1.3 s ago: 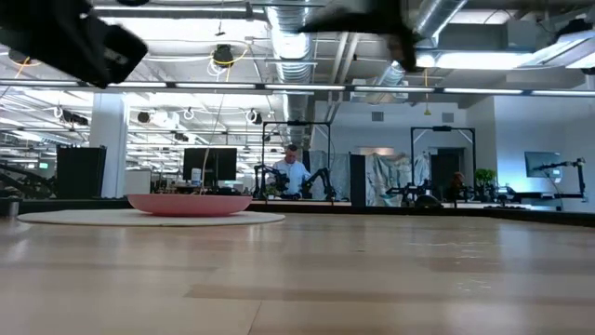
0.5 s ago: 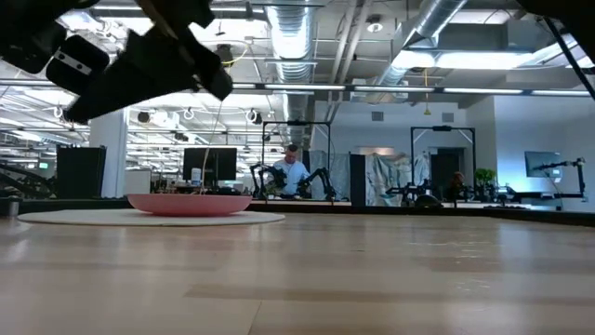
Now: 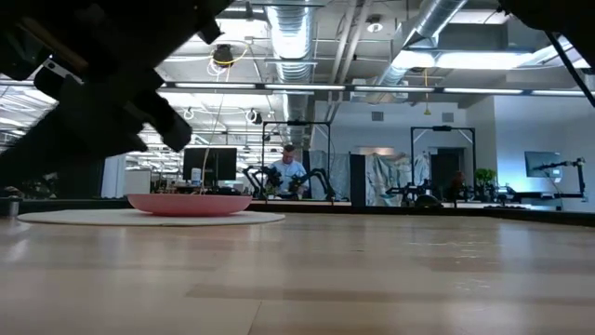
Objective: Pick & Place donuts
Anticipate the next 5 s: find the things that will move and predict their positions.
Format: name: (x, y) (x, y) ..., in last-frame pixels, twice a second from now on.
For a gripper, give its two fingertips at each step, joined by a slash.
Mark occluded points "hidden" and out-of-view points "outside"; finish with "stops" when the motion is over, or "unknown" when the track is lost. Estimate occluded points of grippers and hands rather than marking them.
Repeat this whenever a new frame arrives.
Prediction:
donut with blue icing: hidden hidden hidden hidden (0, 240) (64, 219) (188, 229) (245, 245) (246, 246) (246, 246) (241, 247)
robot's left gripper: (22, 65)/(22, 65) (16, 63)/(16, 63) (17, 63)/(17, 63) (16, 63)/(16, 63) (16, 64)/(16, 64) (16, 64)/(16, 64) (38, 69)/(38, 69) (58, 73)/(58, 73) (65, 75)/(65, 75) (63, 80)/(63, 80) (59, 91)/(59, 91)
robot's right gripper: outside outside outside outside outside (54, 155)/(112, 176) (323, 102)/(344, 121) (337, 96)/(374, 103) (263, 124)/(345, 143) (249, 152)/(317, 167) (244, 213)/(311, 213)

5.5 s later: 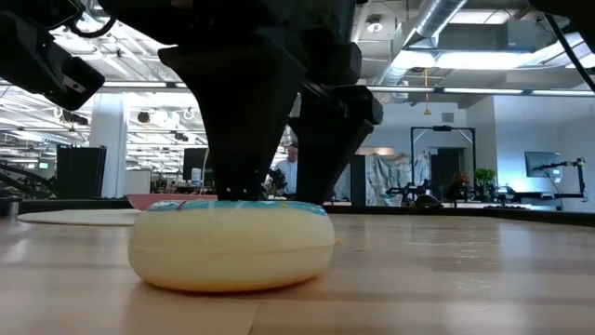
donut with blue icing: (232, 247) (231, 247) (231, 247) (231, 246) (235, 243) (235, 243) (234, 244) (233, 242) (240, 240) (269, 186) (380, 95)
robot's left gripper: (59, 92)/(59, 92) (59, 92)/(59, 92) (59, 92)/(59, 92) (59, 92)/(59, 92) (59, 92)/(59, 92) (59, 92)/(59, 92) (59, 92)/(59, 92) (59, 92)/(59, 92) (59, 92)/(59, 92) (59, 92)/(59, 92) (64, 79)/(64, 79)
robot's right gripper: (244, 224)/(307, 220) (252, 224)/(306, 220) (252, 224)/(307, 221) (257, 223)/(303, 221) (262, 204)/(300, 208) (280, 191)/(316, 196) (251, 218)/(316, 219) (245, 242)/(305, 235) (257, 241)/(294, 237) (274, 208)/(298, 209) (390, 97)/(400, 99)

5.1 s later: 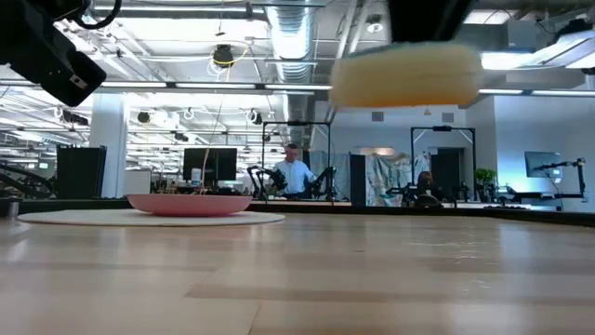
robot's left gripper: (66, 73)/(66, 73) (80, 74)/(80, 74) (101, 78)/(101, 78) (106, 79)/(106, 79) (111, 79)/(111, 79) (137, 86)/(137, 86) (149, 108)/(149, 108) (146, 92)/(146, 92) (156, 84)/(156, 84) stops
robot's right gripper: (409, 90)/(417, 92) outside outside outside outside outside (417, 110)/(417, 111) (376, 122)/(376, 122) (419, 122)/(419, 122) (446, 117)/(446, 117) (457, 110)/(457, 110)

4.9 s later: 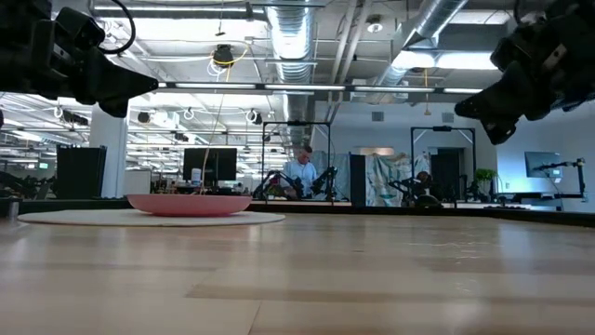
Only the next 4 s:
robot's right gripper: (454, 114)/(454, 114) (469, 74)/(469, 74) (466, 85)/(466, 85) stops

